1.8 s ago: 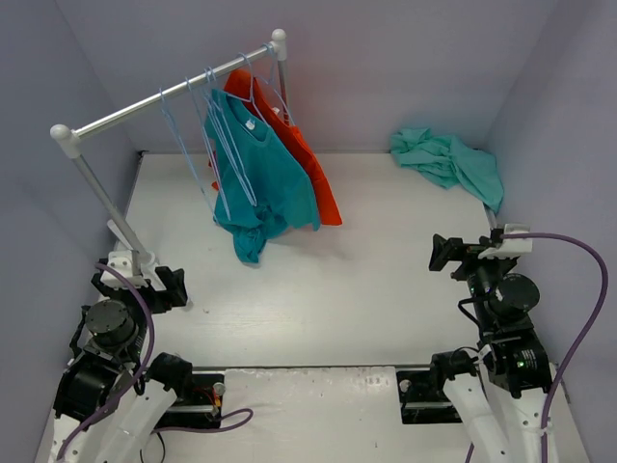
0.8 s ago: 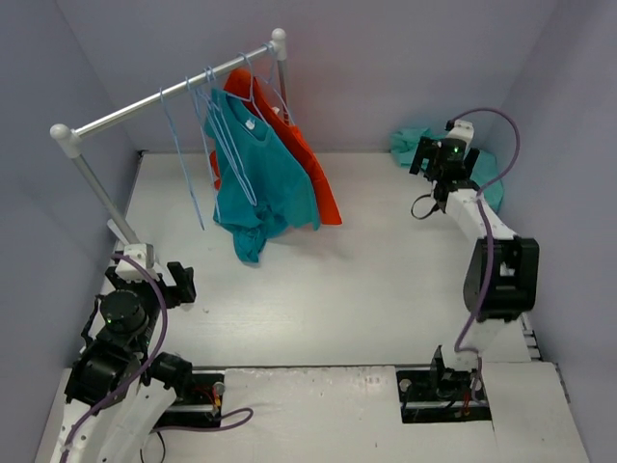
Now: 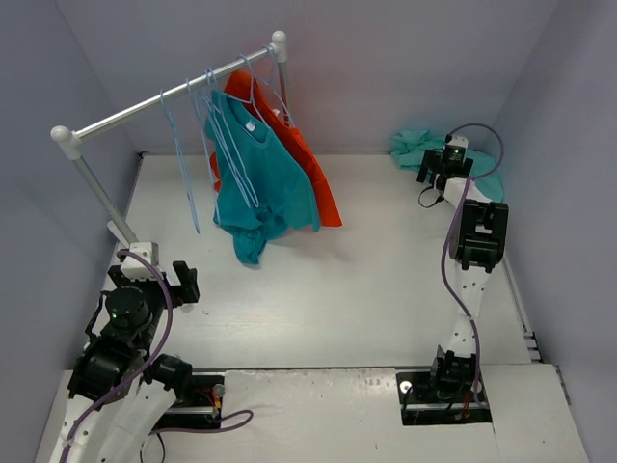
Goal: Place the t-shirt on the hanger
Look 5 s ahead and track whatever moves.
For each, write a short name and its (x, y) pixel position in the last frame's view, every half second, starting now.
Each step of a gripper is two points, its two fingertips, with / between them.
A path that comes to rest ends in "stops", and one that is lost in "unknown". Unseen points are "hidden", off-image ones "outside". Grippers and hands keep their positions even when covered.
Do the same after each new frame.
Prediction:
mint green t-shirt: (450, 163) (450, 163) (446, 163) (409, 201) (345, 227) (319, 272) (321, 292) (323, 294) (322, 291) (320, 287) (316, 300)
robot's left gripper: (156, 269)/(193, 266) (156, 269)/(193, 266) (155, 269)/(192, 266) (150, 258)/(188, 255) (153, 239)/(191, 244) (165, 245)/(201, 252) (191, 247)/(224, 250) (208, 262)/(239, 262) (207, 262)/(237, 262) (196, 252)/(228, 254) (195, 264)/(227, 266)
robot's right gripper: (425, 175)/(450, 181) (436, 177)/(446, 180) (437, 187)/(437, 187) (419, 127)/(419, 127) (341, 156)/(341, 156) (352, 258)/(362, 251) (350, 246)/(372, 245) (341, 257)/(359, 254) (355, 235)/(355, 235) (290, 269)/(290, 269) (298, 296)/(312, 283)

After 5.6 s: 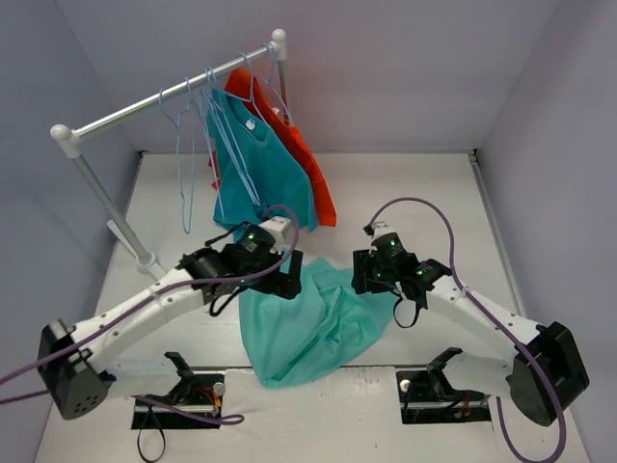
mint green t-shirt: (310, 323) (310, 323) (310, 323) (312, 320) (304, 323) (300, 314) (299, 282) (285, 219) (289, 255) (295, 290) (297, 305)
robot's left gripper: (268, 278)/(298, 287) (298, 291)/(325, 301) (310, 296)/(310, 296) (262, 270)/(262, 270) (247, 293)/(247, 293) (239, 296)/(239, 296) (231, 252)/(231, 252) (206, 182)/(206, 182) (237, 298)/(237, 298) (244, 312)/(248, 311) (238, 295)/(260, 293)
robot's right gripper: (355, 284)/(370, 282) (358, 288)/(375, 287) (360, 290)/(371, 289) (343, 276)/(359, 273) (306, 297)/(323, 286) (296, 313)/(308, 303) (305, 251)/(305, 251) (365, 185)/(365, 185) (366, 279)/(366, 279) (349, 304)/(362, 301) (328, 282)/(346, 276)

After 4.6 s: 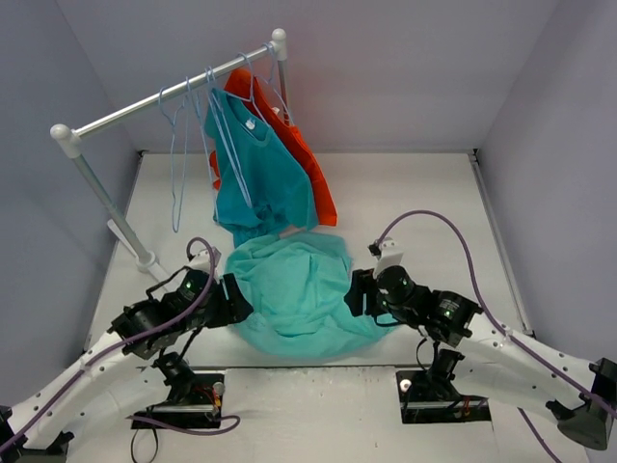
light blue wire hanger: (177, 157) (181, 158) (182, 158) (181, 157) (185, 157) (184, 157) (181, 157) (180, 157) (173, 148) (152, 169) (144, 199)
robot's left gripper: (234, 311)/(249, 308) (240, 299)/(263, 298) (245, 290)/(265, 289) (174, 200)/(202, 194) (176, 193)/(202, 188) (185, 202)/(198, 199) (186, 199)/(192, 198) (188, 199)/(188, 199) (176, 190)/(176, 190) (155, 200)/(155, 200) (146, 235)/(146, 235)
robot's right gripper: (347, 297)/(365, 293) (326, 285)/(344, 280) (333, 278)/(349, 274) (331, 262)/(348, 257) (337, 270)/(356, 264) (340, 272)/(358, 267) (340, 274)/(358, 269) (340, 276)/(358, 272) (339, 277)/(358, 272) (340, 281)/(358, 276) (340, 282)/(359, 277)

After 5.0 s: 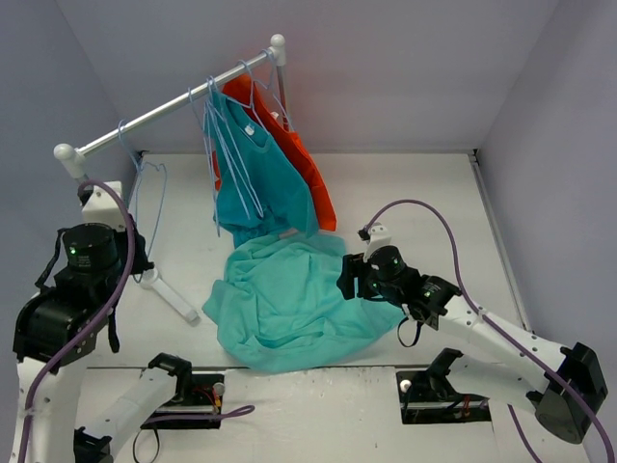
mint green t-shirt: (295, 307) (295, 307) (295, 307) (295, 307) (295, 307) (295, 307) (302, 297) (300, 293) (302, 293) stops
light blue wire hanger: (144, 201) (136, 182) (136, 177) (185, 221) (217, 251) (255, 273) (272, 270) (271, 258) (273, 257) stops
robot's left gripper: (145, 236)/(145, 236) (136, 212)/(136, 212) (133, 229)/(133, 229) (166, 266)/(166, 266) (184, 281)/(184, 281) (207, 298)/(207, 298) (228, 293)/(228, 293) (229, 282)/(229, 282) stops
robot's right gripper: (340, 282)/(359, 277) (340, 284)/(358, 279) (340, 284)/(358, 279) (339, 285)/(357, 280) (338, 288)/(357, 282) (337, 299)/(355, 294) (339, 275)/(356, 272) (341, 264)/(360, 261) (344, 297)/(363, 294) (343, 303)/(362, 300) (348, 304)/(365, 302)

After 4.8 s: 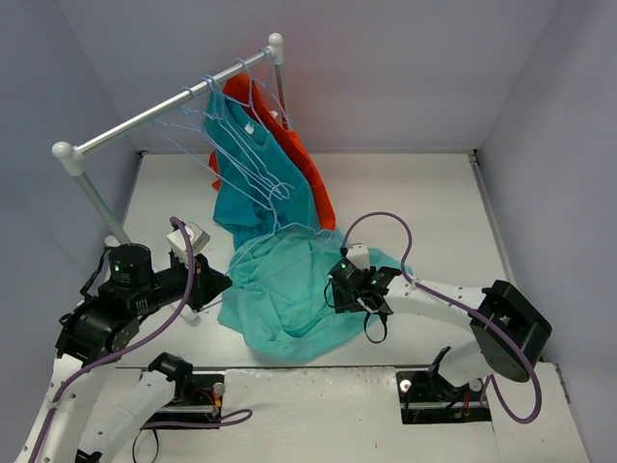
mint green t-shirt: (305, 293) (306, 293) (307, 291) (306, 287) (306, 283) (309, 281) (314, 275) (325, 268) (340, 258) (349, 247) (354, 245)
light blue wire hanger: (275, 257) (278, 258) (279, 258) (289, 263) (300, 270) (316, 276) (330, 264) (340, 233) (353, 210) (362, 192) (365, 190)
robot's left gripper: (232, 278)/(232, 278) (234, 279)/(234, 279) (234, 279)/(234, 279) (238, 281)/(238, 281) (258, 294)/(258, 294) (269, 293)/(269, 293) (285, 286)/(285, 286) (291, 264)/(291, 264) (306, 247)/(306, 247) (317, 233)/(317, 233) (318, 230)/(318, 230)
robot's right gripper: (345, 304)/(363, 301) (354, 304)/(372, 301) (356, 298)/(367, 296) (360, 291)/(360, 291) (366, 257)/(366, 257) (366, 256)/(366, 256) (361, 236)/(361, 236) (358, 200)/(358, 200) (360, 182)/(360, 182) (361, 167)/(362, 167) (361, 162)/(378, 159)

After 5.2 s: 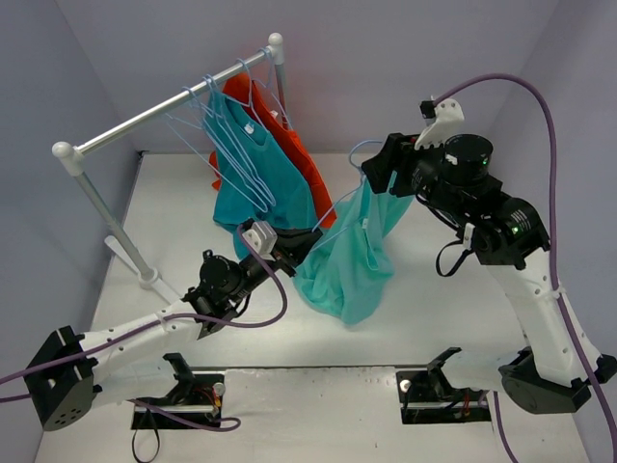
mint green t-shirt: (355, 246) (358, 223) (352, 241) (352, 258) (346, 267) (359, 271) (357, 273) (358, 269) (359, 269) (369, 266) (375, 264)
light blue wire hanger: (366, 191) (357, 186) (356, 205) (362, 222) (355, 234) (356, 239) (351, 234) (352, 225) (354, 224) (365, 225) (375, 228)
robot's left gripper: (318, 229)/(318, 229) (309, 231)/(309, 231) (303, 244)/(303, 244) (306, 258)/(306, 258) (290, 251)/(290, 251) (286, 233)/(291, 243) (234, 193)/(258, 207) (312, 262)/(337, 270) (325, 272)/(351, 274) (330, 282)/(356, 283) (289, 263)/(306, 261)
robot's right gripper: (365, 163)/(386, 160) (393, 186)/(425, 177) (383, 190)/(415, 158) (366, 212)/(389, 175) (367, 221)/(375, 204) (367, 221)/(367, 221) (367, 223)/(367, 223) (370, 214)/(370, 214) (370, 214)/(370, 214) (375, 209)/(375, 209) (391, 214)/(391, 214)

